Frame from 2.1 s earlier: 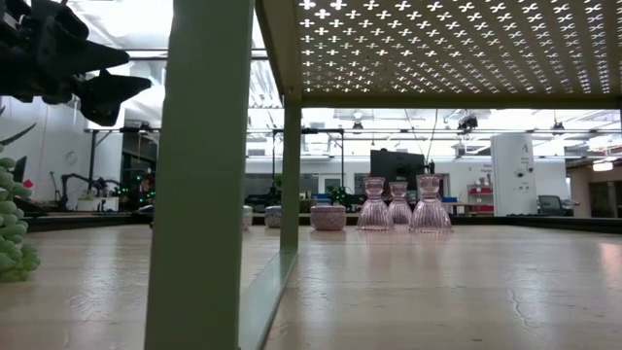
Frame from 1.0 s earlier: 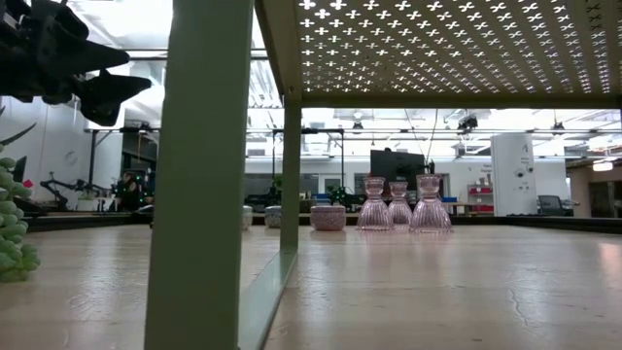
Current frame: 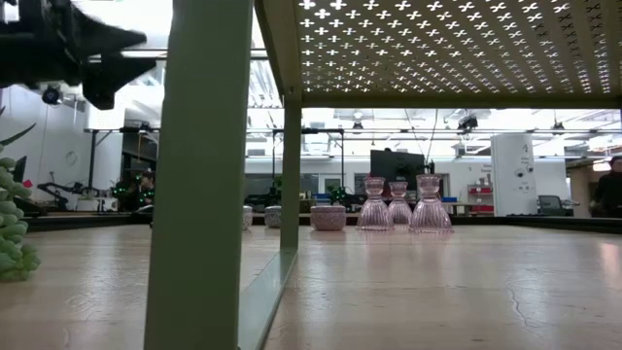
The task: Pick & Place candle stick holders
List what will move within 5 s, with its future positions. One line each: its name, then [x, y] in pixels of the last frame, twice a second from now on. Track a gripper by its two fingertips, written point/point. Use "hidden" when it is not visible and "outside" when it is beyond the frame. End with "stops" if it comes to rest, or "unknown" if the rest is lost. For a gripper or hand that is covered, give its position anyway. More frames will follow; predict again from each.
white speckled candle tin: [238, 218] [238, 218] [238, 218] [238, 218] [238, 218] [238, 218] [238, 218] [242, 218] [251, 218] stops
left gripper: [146, 38]/[155, 63] [150, 48]/[148, 75] [164, 81]/[153, 107] [178, 104]/[166, 130] [192, 127]/[178, 152] [200, 139]/[187, 164] [204, 144]/[193, 170] [216, 145]/[212, 167] [237, 146]/[252, 160] [282, 89]/[294, 105] outside

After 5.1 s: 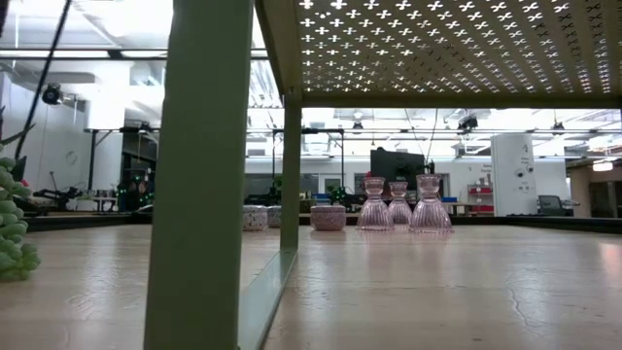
left gripper: outside outside outside outside outside outside outside outside [222, 19]/[220, 27] [178, 43]/[177, 49] [162, 50]/[160, 55]

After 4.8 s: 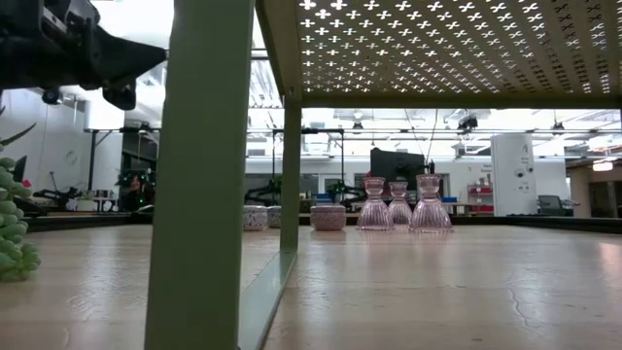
left gripper: [166, 52]/[164, 57] [155, 47]/[155, 52] stops

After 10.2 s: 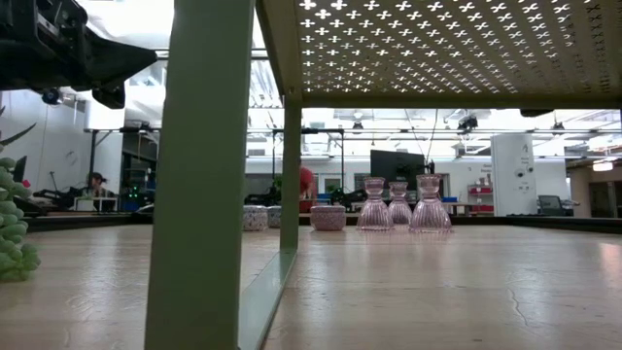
left gripper: [156, 53]/[155, 58] [156, 53]/[155, 58] [156, 53]/[155, 58] [156, 52]/[155, 57] outside outside outside outside outside [316, 64]/[314, 72] [349, 102]/[345, 106]

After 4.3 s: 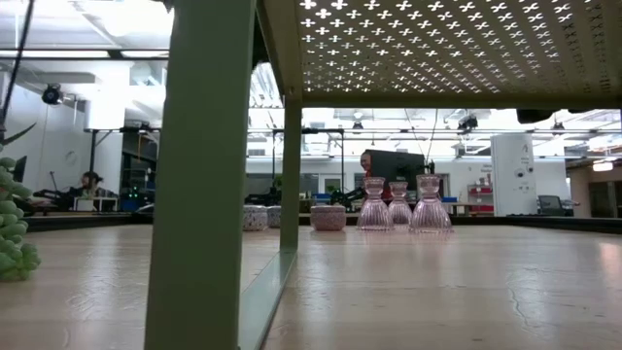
left gripper: [303, 49]/[301, 58] [336, 87]/[332, 92] [368, 124]/[363, 126] [375, 143]/[369, 145] [381, 160]/[375, 161] [384, 167]/[377, 167] [384, 171]/[378, 171] [382, 178]/[376, 177] [380, 185]/[375, 184] [378, 186]/[373, 185] [376, 177]/[371, 176]

